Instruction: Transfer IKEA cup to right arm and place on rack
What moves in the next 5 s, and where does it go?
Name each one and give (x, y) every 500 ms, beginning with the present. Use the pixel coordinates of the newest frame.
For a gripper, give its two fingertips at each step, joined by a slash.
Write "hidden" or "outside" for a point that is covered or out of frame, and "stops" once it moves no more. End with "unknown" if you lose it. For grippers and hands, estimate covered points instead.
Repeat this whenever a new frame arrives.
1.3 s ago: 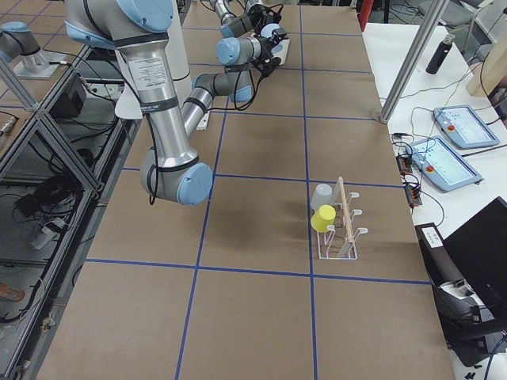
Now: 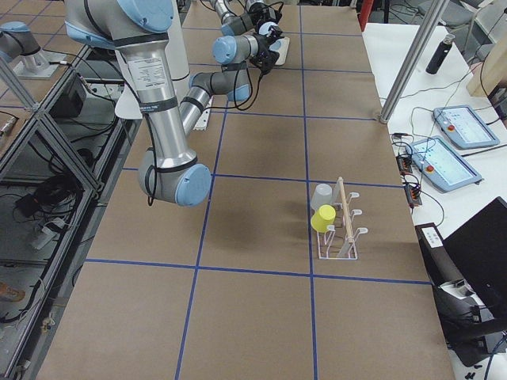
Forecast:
light blue cup: (270, 36) (288, 85) (306, 135) (324, 184) (329, 208) (332, 227) (333, 233) (330, 235) stops
robot's left gripper: (265, 46)/(273, 34) (277, 45)/(288, 28) (283, 51)/(294, 34) (285, 56)/(296, 41) (286, 59)/(297, 44) (286, 60)/(296, 46) (286, 60)/(296, 46) (288, 59)/(297, 45) (297, 56)/(301, 48) (307, 30)/(307, 32) (289, 16)/(286, 23)
robot's right gripper: (283, 37)/(274, 51) (300, 71)/(295, 88) (320, 129)/(318, 146) (334, 174)/(332, 190) (338, 208)/(337, 226) (341, 216)/(339, 233) (343, 222)/(342, 239) (347, 214)/(346, 238) (341, 195)/(341, 220) (316, 192)/(318, 216) (290, 194)/(293, 218)

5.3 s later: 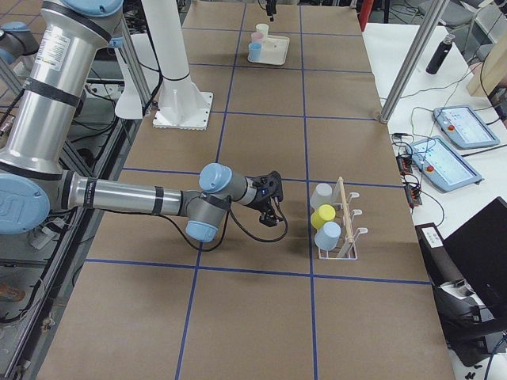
cream white cup: (262, 32) (262, 32) (262, 32) (263, 30) (270, 27) (286, 28) (301, 28) (306, 40) (308, 46) stops
robot's left gripper: (275, 14)/(272, 21) (267, 16)/(265, 23) (265, 22)/(262, 28) (261, 30)/(261, 31) (270, 19)/(270, 19) (287, 15)/(287, 15) (300, 23)/(300, 23) (304, 40)/(304, 40) (305, 51)/(305, 50) stops
robot's right gripper: (278, 195)/(282, 219) (276, 194)/(279, 219) (277, 194)/(280, 218) (276, 192)/(278, 216) (284, 185)/(284, 210) (292, 166)/(292, 191) (298, 135)/(296, 158) (309, 98)/(302, 120) (305, 71)/(296, 91) (304, 54)/(294, 73) (305, 48)/(294, 66)

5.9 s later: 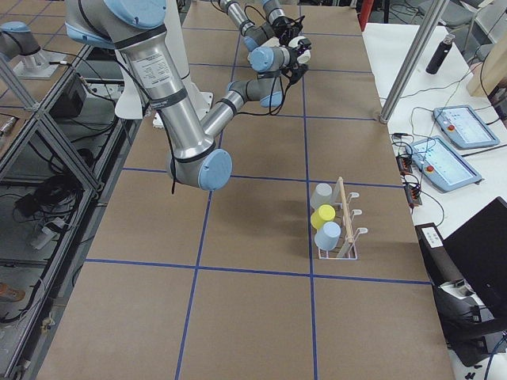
cream white cup: (300, 49) (299, 49) (298, 49) (300, 51) (312, 65) (324, 80) (340, 104) (362, 142) (366, 167) (364, 182) (364, 189)
robot's left gripper: (295, 55)/(296, 54) (293, 55)/(294, 55) (293, 55)/(293, 55) (293, 55)/(293, 54) (288, 60)/(298, 47) (295, 60)/(304, 45) (300, 63)/(308, 50) (303, 64)/(311, 52) stops
robot's right gripper: (309, 48)/(296, 64) (308, 50)/(295, 67) (308, 48)/(295, 65) (307, 48)/(296, 62) (308, 49)/(298, 61) (320, 63)/(312, 78) (348, 95)/(343, 111) (374, 131)/(371, 146) (375, 162)/(372, 176) (374, 176)/(370, 189) (375, 185)/(371, 199)

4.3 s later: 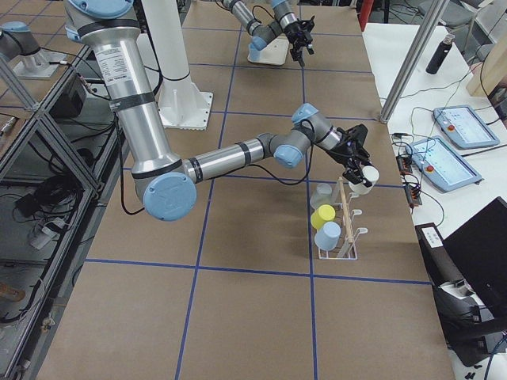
cream white cup: (364, 180) (364, 186) (363, 193) (361, 197) (358, 197) (354, 201) stops
robot's left gripper: (303, 66)/(312, 55) (303, 66)/(312, 55) (303, 65)/(312, 54) (303, 65)/(312, 54) (304, 65)/(312, 54) (306, 60)/(313, 50) (306, 47)/(309, 43) (300, 33)/(300, 36) (284, 29)/(283, 34) (273, 28)/(272, 32) (266, 26)/(265, 31)
robot's right gripper: (374, 171)/(371, 185) (375, 183)/(371, 196) (374, 187)/(370, 200) (370, 188)/(367, 202) (368, 186)/(364, 201) (364, 174)/(360, 193) (349, 160)/(346, 181) (342, 156)/(339, 177) (339, 155)/(337, 175) (337, 156)/(335, 176) (335, 157)/(332, 177)

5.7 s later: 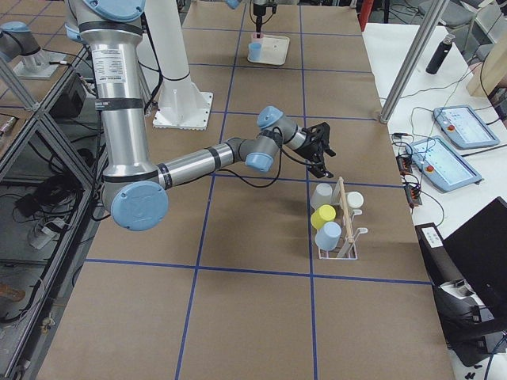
pink cup: (257, 40) (258, 39) (270, 34) (282, 33) (294, 37) (303, 40) (303, 40) (296, 39) (290, 39) (284, 38) (282, 38)
robot's left gripper: (259, 33)/(258, 38) (258, 36)/(258, 36) (269, 25)/(269, 25) (283, 28)/(283, 28) (296, 30)/(297, 30) (300, 42)/(300, 41) (299, 44)/(299, 44) (291, 44)/(291, 44) (281, 45)/(282, 44) (278, 43)/(279, 43) (275, 43)/(276, 43)
robot's right gripper: (334, 157)/(332, 176) (334, 156)/(332, 176) (331, 151)/(329, 171) (318, 130)/(316, 151) (302, 103)/(297, 125) (293, 71)/(285, 94) (292, 53)/(281, 74) (286, 45)/(277, 66) (284, 39)/(275, 60) (283, 36)/(273, 56) (282, 34)/(273, 54)

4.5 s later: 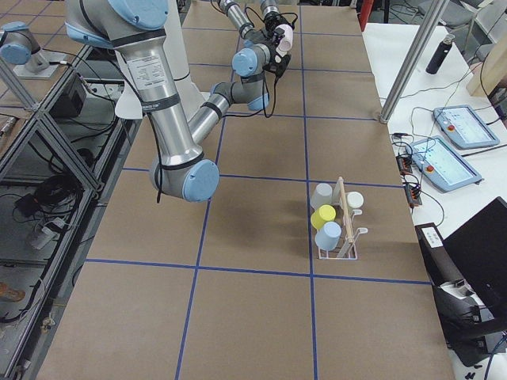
pink cup: (284, 38) (283, 38) (281, 39) (280, 39) (280, 39) (291, 56) (306, 77) (326, 104) (358, 146) (371, 170) (372, 185)
robot's left gripper: (278, 43)/(279, 43) (276, 43)/(276, 43) (273, 43)/(273, 43) (272, 44)/(272, 43) (271, 45)/(273, 43) (270, 48)/(279, 36) (281, 51)/(291, 34) (288, 55)/(297, 39) (293, 58)/(302, 43) (300, 63)/(307, 50) (302, 65)/(309, 53)
robot's right gripper: (283, 36)/(273, 57) (282, 34)/(273, 54) (283, 33)/(273, 53) (283, 34)/(274, 51) (283, 34)/(275, 50) (283, 34)/(276, 49) (297, 58)/(292, 74) (329, 96)/(325, 113) (362, 136)/(359, 153) (380, 171)/(377, 188) (379, 187)/(375, 203)

